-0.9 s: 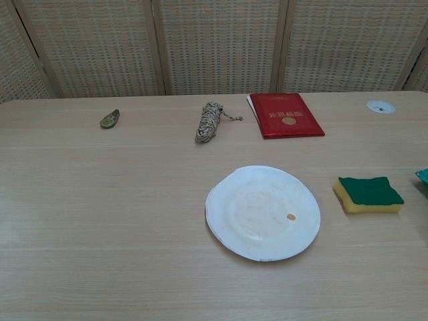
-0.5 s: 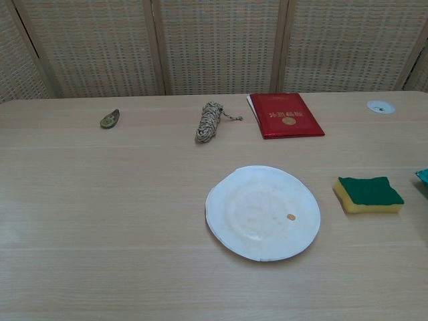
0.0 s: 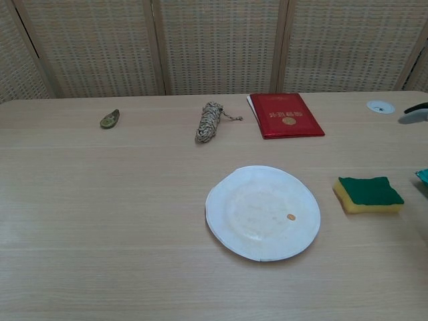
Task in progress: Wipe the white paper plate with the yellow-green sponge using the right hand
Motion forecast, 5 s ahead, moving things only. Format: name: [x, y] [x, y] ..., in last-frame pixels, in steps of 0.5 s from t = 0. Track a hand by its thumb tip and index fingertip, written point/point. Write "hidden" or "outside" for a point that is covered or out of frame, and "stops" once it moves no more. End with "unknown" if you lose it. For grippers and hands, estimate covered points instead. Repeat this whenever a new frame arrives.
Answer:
yellow-green sponge: [368, 195] [368, 195] [368, 194] [357, 186] [312, 172] [278, 198] [277, 206] [280, 210] [283, 215] [280, 210] [275, 184]
white paper plate: [263, 213] [263, 213] [263, 213] [263, 213] [263, 213] [263, 213] [263, 213] [268, 212] [273, 213] stops
right robot hand: [427, 175]/[399, 121] [396, 207]/[350, 157] [367, 209]/[333, 172] [345, 193]/[328, 172] [301, 178]/[284, 156] [266, 206]/[249, 185] [265, 212]/[249, 191] [268, 216]/[253, 197] [271, 219]/[256, 203] [266, 214]/[254, 198] [261, 189]/[249, 172]

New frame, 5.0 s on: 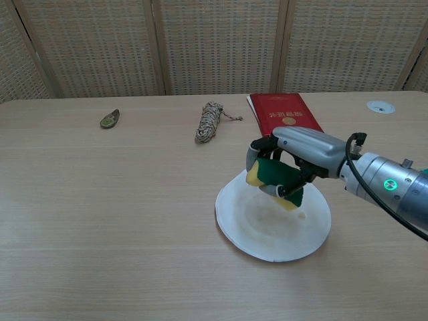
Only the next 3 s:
yellow-green sponge: [275, 183] [277, 198] [285, 208] [286, 207] [280, 169] [315, 158] [327, 172]
right robot hand: [260, 187]/[249, 171] [261, 202]/[251, 186] [272, 214]/[259, 196] [273, 213]/[261, 195] [263, 173]/[254, 157] [299, 163]/[289, 149] [312, 169]/[289, 136]

